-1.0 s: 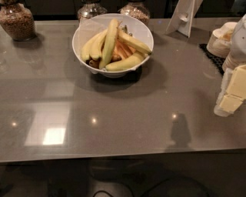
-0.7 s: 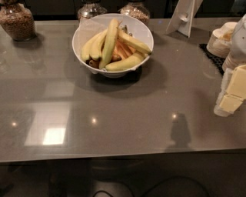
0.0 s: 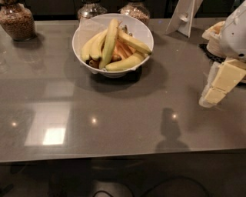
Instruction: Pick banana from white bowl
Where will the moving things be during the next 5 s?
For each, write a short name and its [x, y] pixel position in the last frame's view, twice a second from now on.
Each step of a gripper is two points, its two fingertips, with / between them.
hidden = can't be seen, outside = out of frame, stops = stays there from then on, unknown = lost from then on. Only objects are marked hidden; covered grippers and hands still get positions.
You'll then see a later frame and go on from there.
yellow banana: [134, 42] [134, 42] [134, 42] [134, 42] [134, 42] [134, 42] [134, 42] [134, 42] [134, 42] [135, 41] [135, 34]
robot gripper: [204, 104]/[203, 35] [173, 81]/[178, 13] [161, 73]/[170, 6] [150, 69]/[159, 6] [127, 61]/[135, 5] [118, 51]/[121, 14] [118, 50]/[123, 21] [121, 51]/[126, 27] [125, 52]/[131, 32] [129, 49]/[135, 35] [130, 41]/[135, 30]

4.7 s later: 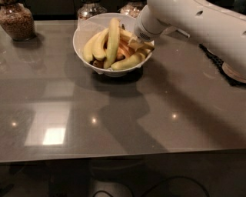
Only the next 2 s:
yellow banana: [136, 40] [134, 31] [139, 26] [148, 22] [158, 18]
robot gripper: [132, 46]/[136, 35] [130, 38]/[134, 27] [136, 34]/[140, 21] [147, 32]/[151, 16] [157, 30]/[162, 11]

